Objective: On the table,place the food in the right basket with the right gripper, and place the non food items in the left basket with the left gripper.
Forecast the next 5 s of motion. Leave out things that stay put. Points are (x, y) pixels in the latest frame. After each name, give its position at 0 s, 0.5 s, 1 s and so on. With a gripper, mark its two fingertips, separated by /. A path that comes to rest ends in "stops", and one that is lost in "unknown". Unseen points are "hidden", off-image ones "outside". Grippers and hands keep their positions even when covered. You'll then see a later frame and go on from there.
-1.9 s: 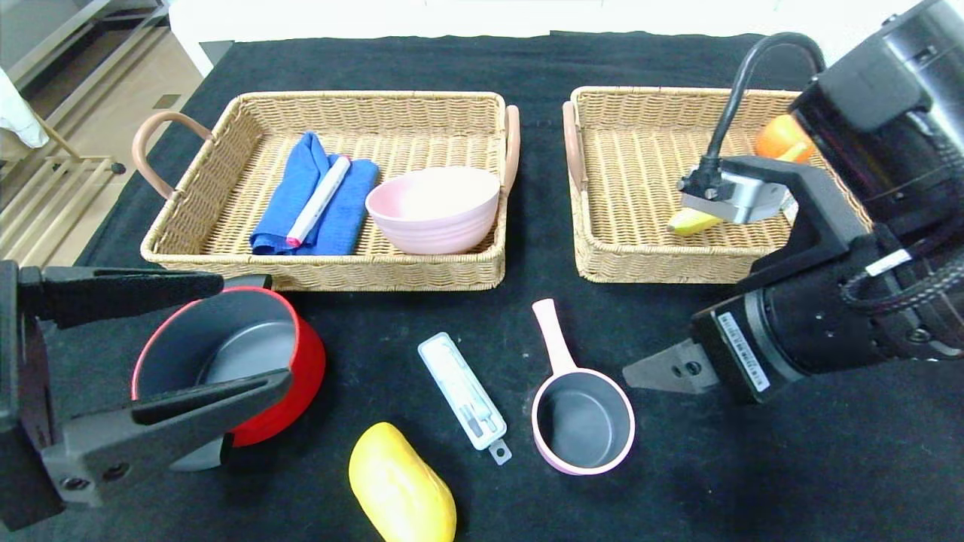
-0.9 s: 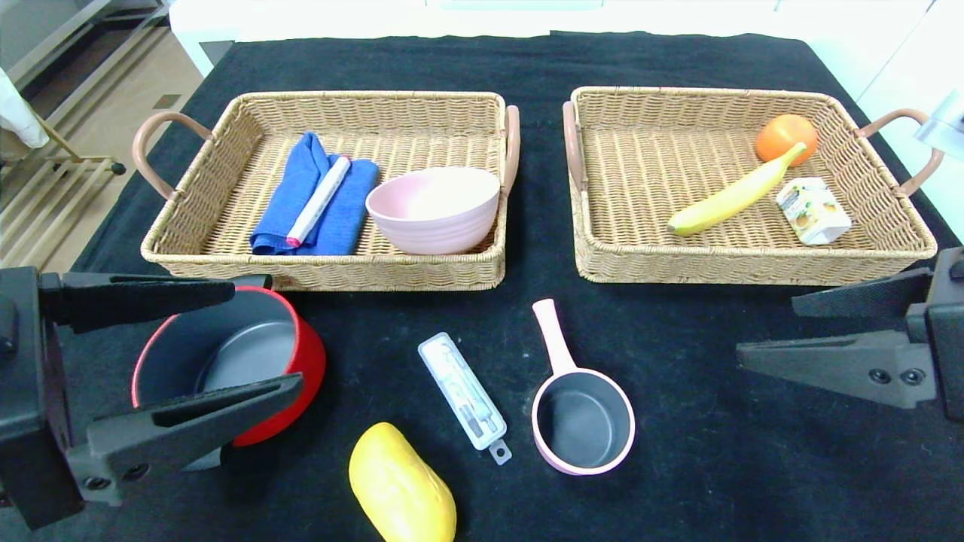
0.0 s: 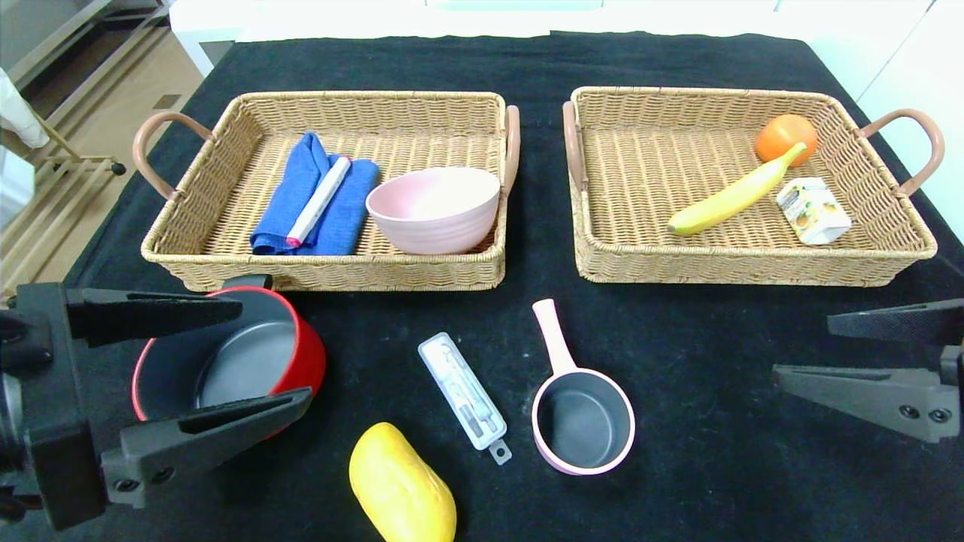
red pot: (229, 367) (229, 367) (229, 367) (229, 367) (229, 367) (229, 367) (229, 367) (228, 368) (220, 374) (210, 378) (192, 365)
left gripper: (243, 307)/(312, 394) (226, 333)/(300, 415) (221, 354)/(298, 420) (254, 362)/(325, 408) (265, 368)/(337, 411) (274, 369)/(353, 408) (277, 371)/(351, 409) (283, 380)/(327, 406) (285, 388)/(310, 404) (282, 392)/(297, 402) (271, 375)/(288, 386)

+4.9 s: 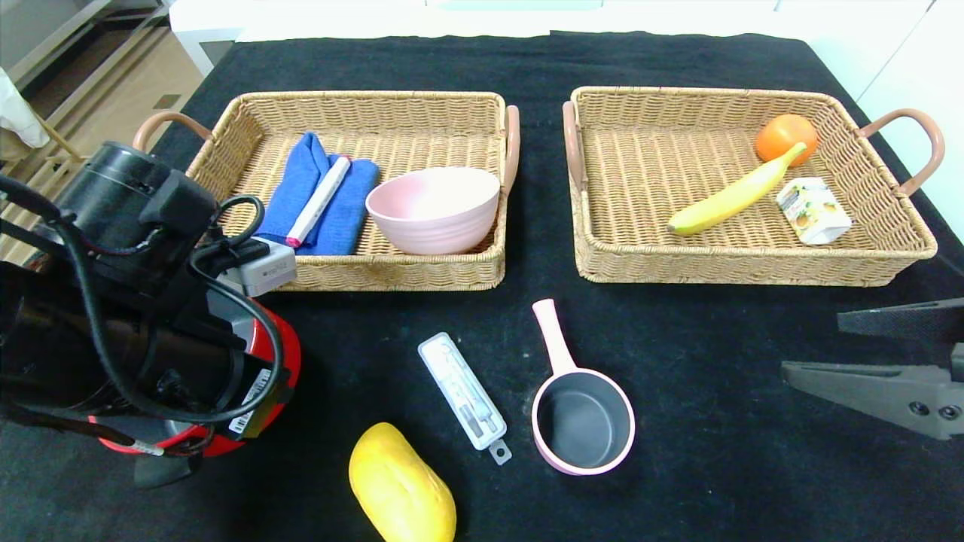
red pot: (193, 376) (189, 294) (185, 211) (202, 153) (230, 142) (243, 142) (268, 151) (283, 157) stops
white marker with pink end: (319, 200) (319, 200) (319, 200) (319, 200) (319, 200) (319, 200) (332, 205) (340, 208) stops
left gripper: (271, 385)/(288, 396) (271, 310)/(288, 319) (271, 234)/(288, 243) (278, 167)/(294, 175) (293, 155)/(308, 161) (303, 153)/(318, 159) (293, 140)/(336, 161) (285, 134)/(347, 167) (284, 137)/(348, 176) (290, 147)/(357, 191) (325, 191)/(396, 241)

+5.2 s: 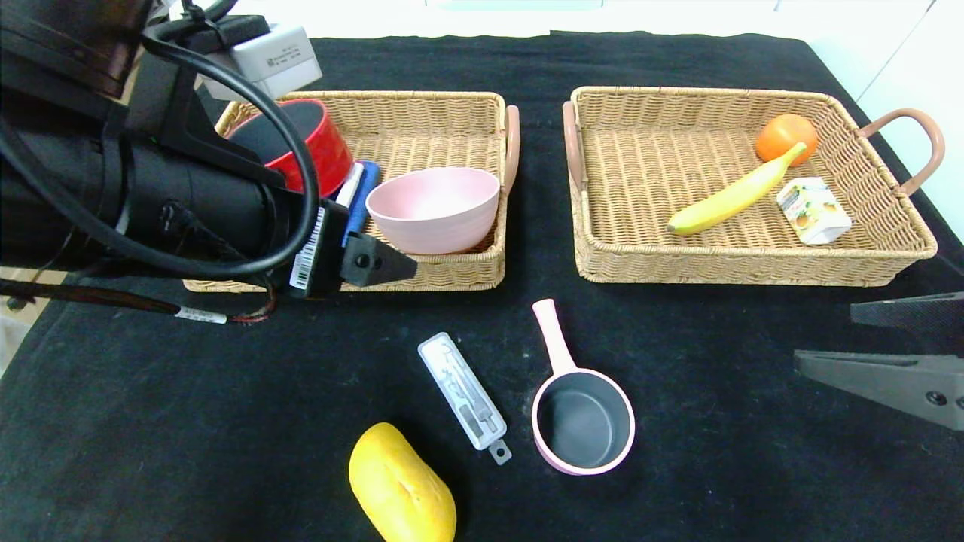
left gripper: (343, 214)/(417, 268) (390, 274)/(462, 322) (436, 335)/(507, 376) (481, 391)/(550, 426) (505, 389)/(570, 423) (522, 396)/(587, 427) (528, 399)/(592, 430) (529, 400)/(593, 430) (530, 400)/(593, 429) (535, 403)/(560, 415) (546, 403)/(563, 412)
right gripper: (794, 358)/(849, 310) (797, 356)/(853, 308) (801, 354)/(857, 306) (805, 352)/(861, 304) (815, 350)/(869, 301) (818, 349)/(872, 300) (819, 348)/(873, 299) (822, 347)/(877, 298) stops

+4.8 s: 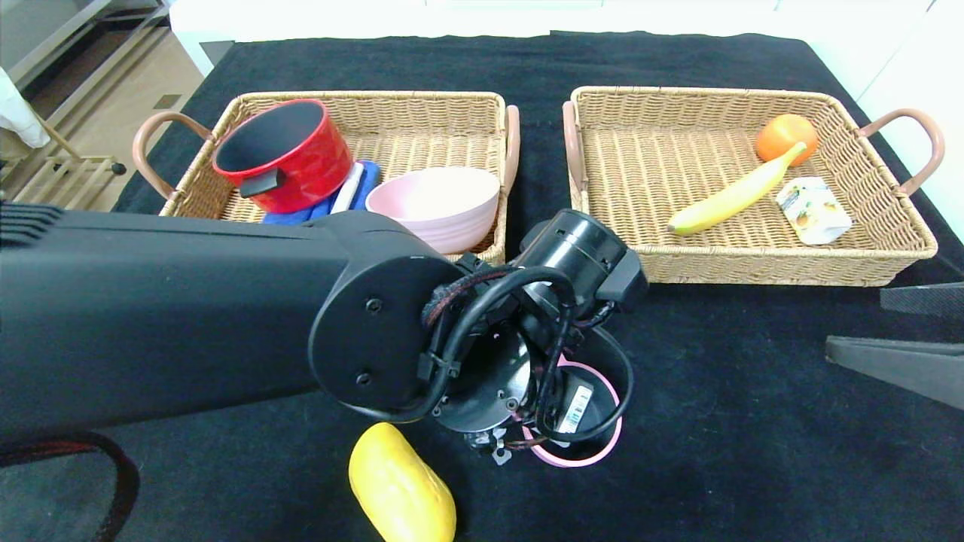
small pink saucepan: (569, 402) (588, 401) (552, 336) (512, 267) (435, 177) (377, 118) (360, 105) (363, 100) (410, 169) (435, 176) (434, 184)
pink bowl: (434, 209) (434, 209) hidden hidden (434, 209) (434, 209) (434, 209) (434, 209) (420, 190) (434, 202) (434, 203)
left gripper: (539, 405)/(556, 414) (556, 401)/(573, 410) (515, 333)/(532, 342) (470, 260)/(488, 270) (391, 164)/(409, 174) (337, 114)/(354, 122) (324, 101)/(339, 108) (328, 97)/(343, 104) (319, 84)/(374, 111) (319, 79)/(388, 110) (324, 87)/(393, 123)

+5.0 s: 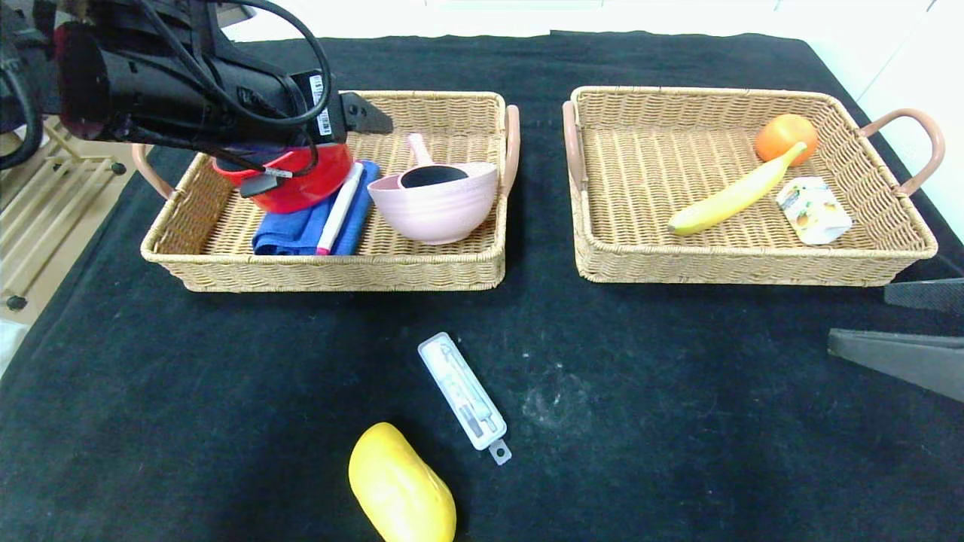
left gripper: (324, 87)/(393, 123) (317, 114)/(388, 157) (316, 182)/(390, 230) (315, 251)/(391, 304) (323, 321)/(399, 369) (340, 385)/(419, 424) (350, 411)/(433, 444) (361, 437)/(448, 465) (367, 453)/(455, 477) (365, 463)/(437, 474) (363, 464)/(434, 474)
right gripper: (828, 339)/(883, 292) (824, 340)/(880, 294) (820, 342)/(876, 295) (816, 344)/(873, 297) (811, 347)/(868, 299) (807, 349)/(864, 301) (804, 351)/(861, 303) stops

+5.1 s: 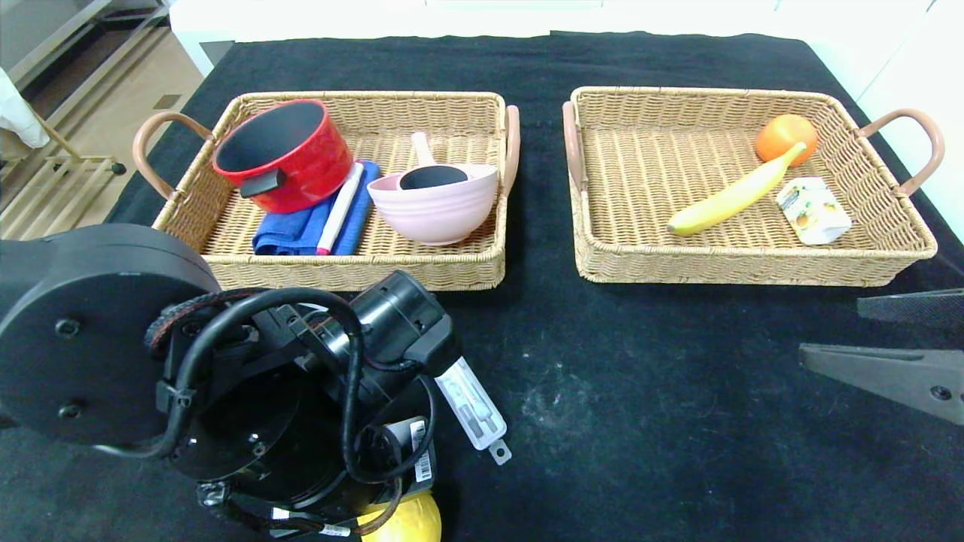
yellow mango: (395, 489) (398, 477) (420, 446) (482, 385) (556, 378) (603, 385) (612, 389) stops
left gripper: (363, 464)/(434, 474) (364, 444)/(439, 453) (382, 409)/(464, 418) (442, 357)/(525, 363) (517, 358)/(596, 360) (568, 369)/(641, 368) (577, 374)/(650, 373) (572, 375)/(661, 373) (560, 368)/(667, 364) (528, 365)/(641, 364) (471, 372)/(587, 379)
right gripper: (800, 352)/(857, 306) (799, 353)/(856, 306) (800, 353)/(857, 305) (805, 349)/(862, 301) (812, 344)/(870, 297) (817, 341)/(875, 294) (819, 337)/(875, 292) (819, 336)/(875, 291) (819, 336)/(876, 291) (816, 338)/(873, 292) (808, 342)/(866, 296)

